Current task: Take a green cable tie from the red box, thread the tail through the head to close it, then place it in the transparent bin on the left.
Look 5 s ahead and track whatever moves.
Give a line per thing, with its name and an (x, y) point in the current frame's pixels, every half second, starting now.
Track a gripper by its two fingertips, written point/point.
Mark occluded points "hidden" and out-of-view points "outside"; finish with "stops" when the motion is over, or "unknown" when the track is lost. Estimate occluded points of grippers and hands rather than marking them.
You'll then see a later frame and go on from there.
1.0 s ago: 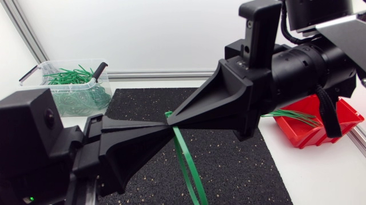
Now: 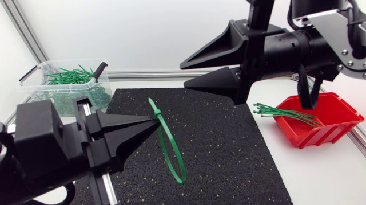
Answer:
green cable tie: (169, 144) (170, 142) (173, 145) (178, 152) (183, 158) (179, 157) (175, 157) (172, 156) (174, 158) (127, 111) (58, 50)
robot's left gripper: (163, 122)/(163, 122) (166, 124)/(166, 124) (168, 126)/(168, 127) (183, 146)/(183, 147) (180, 140)/(180, 141) (172, 136)/(173, 137) (169, 135)/(169, 135) (168, 138)/(168, 138) (173, 148)/(173, 148) (133, 103)/(133, 103) (48, 39)/(48, 39)
robot's right gripper: (176, 66)/(180, 85) (154, 89)/(160, 102) (155, 111)/(158, 115) (160, 95)/(160, 95) (164, 96)/(170, 108) (161, 106)/(169, 121) (159, 122)/(164, 127) (158, 127)/(159, 128) (154, 122)/(154, 122) (162, 105)/(174, 110) (176, 96)/(197, 96)

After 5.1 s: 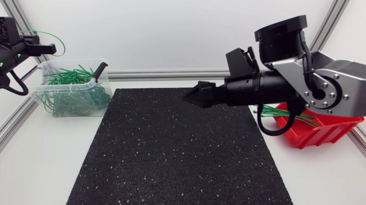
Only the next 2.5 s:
green cable tie: (46, 41) (73, 76) (72, 79) stops
robot's left gripper: (39, 37)/(39, 37) (43, 73)/(63, 72) (40, 82)/(70, 82) (38, 98)/(71, 98) (36, 115)/(71, 115) (41, 126)/(74, 127)
robot's right gripper: (179, 98)/(200, 97) (207, 93)/(228, 91) (264, 88)/(291, 84) (282, 101)/(314, 96) (288, 111)/(322, 108) (287, 122)/(320, 120)

